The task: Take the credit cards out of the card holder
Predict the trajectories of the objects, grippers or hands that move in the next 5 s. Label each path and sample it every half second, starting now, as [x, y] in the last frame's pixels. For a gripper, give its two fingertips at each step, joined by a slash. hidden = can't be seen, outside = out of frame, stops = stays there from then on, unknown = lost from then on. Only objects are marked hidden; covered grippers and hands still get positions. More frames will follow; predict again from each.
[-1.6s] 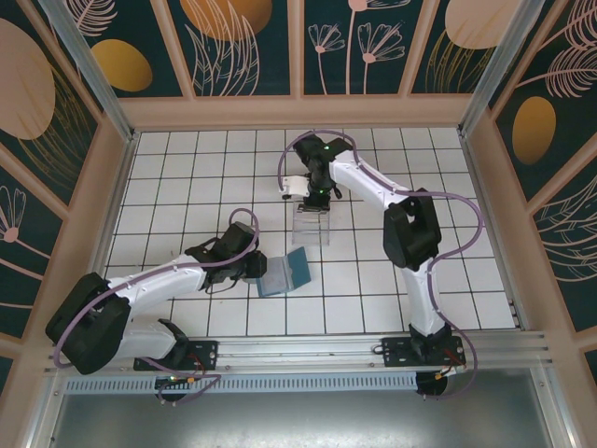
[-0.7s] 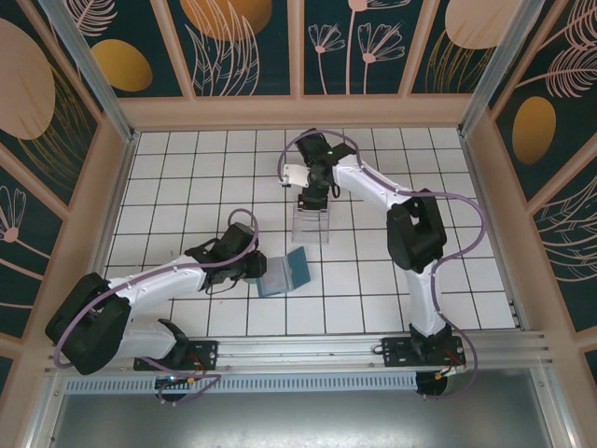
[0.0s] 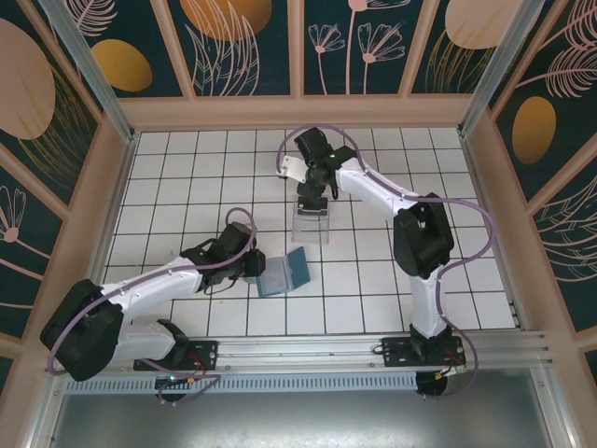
robot's left gripper: [256, 262]/[262, 261] [250, 258]/[255, 257] [232, 250]/[236, 248] [228, 248]/[233, 245] [229, 249]/[234, 246] [237, 249]/[242, 248] [257, 260]/[261, 259] [266, 264]/[269, 264] [272, 265]/[274, 265] [253, 257]/[256, 256] [242, 259]/[244, 257]
robot's right gripper: [306, 189]/[309, 176] [281, 208]/[287, 203] [269, 254]/[279, 250] [266, 271]/[279, 264] [270, 273]/[281, 267] [276, 268]/[276, 268] [283, 267]/[284, 267] [290, 266]/[290, 266] [300, 272]/[301, 272] [279, 265]/[289, 263] [272, 275]/[287, 272]

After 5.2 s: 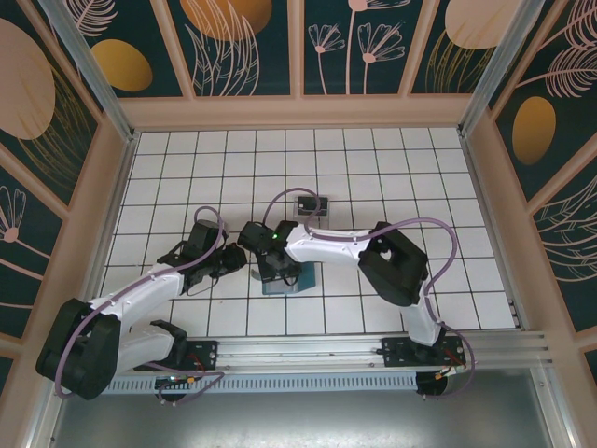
robot's left gripper: [242, 258]/[244, 257] [241, 259]/[244, 258] [249, 262]/[251, 261] [265, 264]/[267, 263] [282, 265]/[284, 265] [290, 263]/[293, 263] [309, 272]/[312, 272] [307, 260]/[311, 261] [277, 264]/[280, 264] [269, 277]/[272, 277] [271, 272]/[277, 272]
robot's right gripper: [271, 275]/[287, 272] [276, 275]/[285, 273] [283, 271]/[284, 271] [286, 271]/[288, 271] [289, 268]/[293, 269] [308, 264]/[314, 265] [329, 248]/[336, 250] [320, 252]/[327, 253] [296, 262]/[302, 263] [295, 269]/[302, 270] [293, 270]/[299, 271]

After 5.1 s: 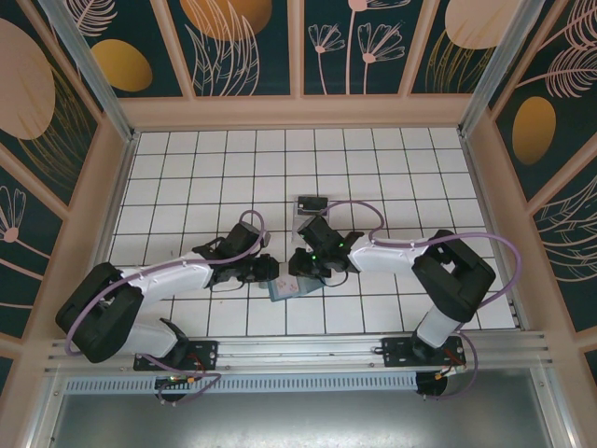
pale pink patterned card: [286, 278] [286, 278] [287, 278] [288, 278] [290, 277] [291, 277] [292, 277] [292, 277] [293, 277] [300, 274] [309, 270]
robot's right gripper: [293, 271]/[299, 272] [294, 274]/[298, 274] [297, 274]/[297, 274] [298, 273]/[298, 273] [304, 273]/[304, 273] [300, 270]/[307, 271] [298, 271]/[307, 273] [298, 273]/[305, 275] [298, 275]/[301, 276] [302, 273]/[302, 274] [311, 270]/[312, 270]

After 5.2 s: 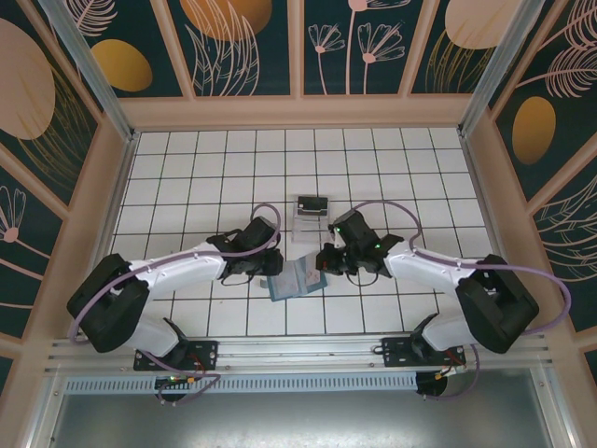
pale pink patterned card: [312, 268] [314, 235] [309, 193] [308, 196] [310, 201] [310, 215] [310, 220] [310, 223] [310, 224] [311, 224] hidden
robot's left gripper: [274, 264]/[279, 265] [271, 260]/[276, 261] [270, 260]/[275, 260] [270, 259]/[275, 259] [269, 258]/[274, 258] [268, 259]/[273, 260] [268, 259]/[273, 260] [268, 259]/[273, 260] [267, 259]/[272, 259] [259, 258]/[265, 258] [259, 252]/[264, 251]
robot's right gripper: [318, 265]/[318, 265] [318, 233]/[318, 233] [317, 194]/[318, 194] [314, 196]/[314, 195] [316, 201]/[316, 201] [314, 216]/[314, 216] [311, 223]/[311, 223] [310, 228]/[310, 220] [303, 209]/[303, 198] [292, 200]/[298, 197] [294, 227]/[303, 226]

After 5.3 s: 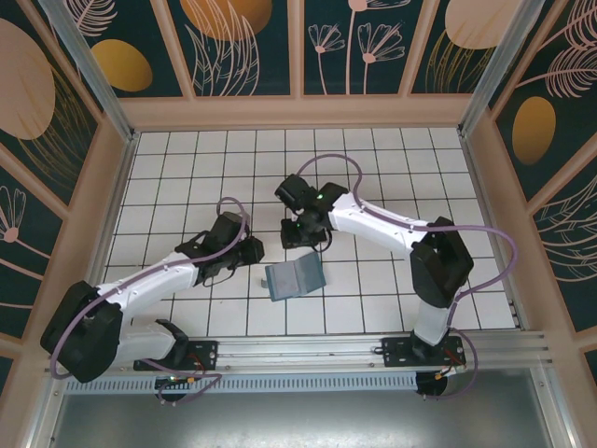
blue card holder: [296, 276] [296, 276] [296, 276] [293, 276] [279, 277] [265, 278] [270, 280] [273, 280] [282, 281] stops
pale pink patterned card: hidden hidden hidden hidden hidden [258, 278] [262, 281] [265, 281] [272, 281] stops
robot's left gripper: [255, 250]/[260, 249] [243, 247]/[248, 245] [243, 248]/[248, 246] [242, 250]/[247, 248] [240, 248]/[246, 246] [244, 250]/[249, 248] [246, 265]/[250, 263] [256, 269]/[260, 268] [263, 264]/[267, 263] stops
robot's right gripper: [289, 244]/[299, 243] [281, 270]/[293, 267] [280, 281]/[295, 277] [279, 283]/[293, 278] [283, 281]/[284, 280] [262, 276]/[262, 276] [267, 280]/[269, 279] [273, 277]/[277, 277] [286, 278]/[293, 277] [295, 276]/[306, 275] [302, 272]/[314, 271]

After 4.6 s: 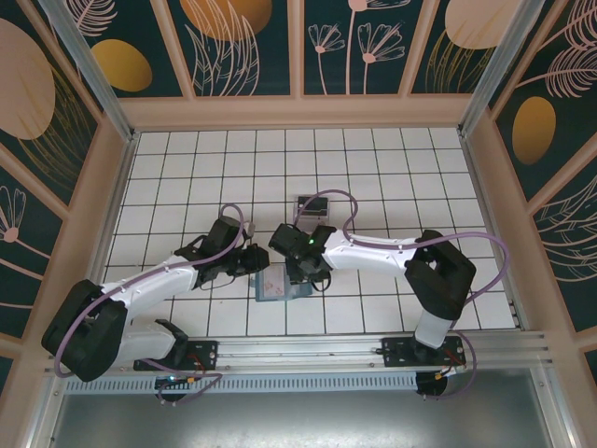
robot's right gripper: [299, 276]/[310, 275] [298, 268]/[309, 266] [269, 271]/[279, 271] [290, 286]/[298, 287] [288, 283]/[297, 283] [286, 274]/[293, 275] [283, 272]/[289, 273] [282, 274]/[286, 275] [284, 275]/[285, 275] [286, 274]/[286, 274] [290, 275]/[290, 275]

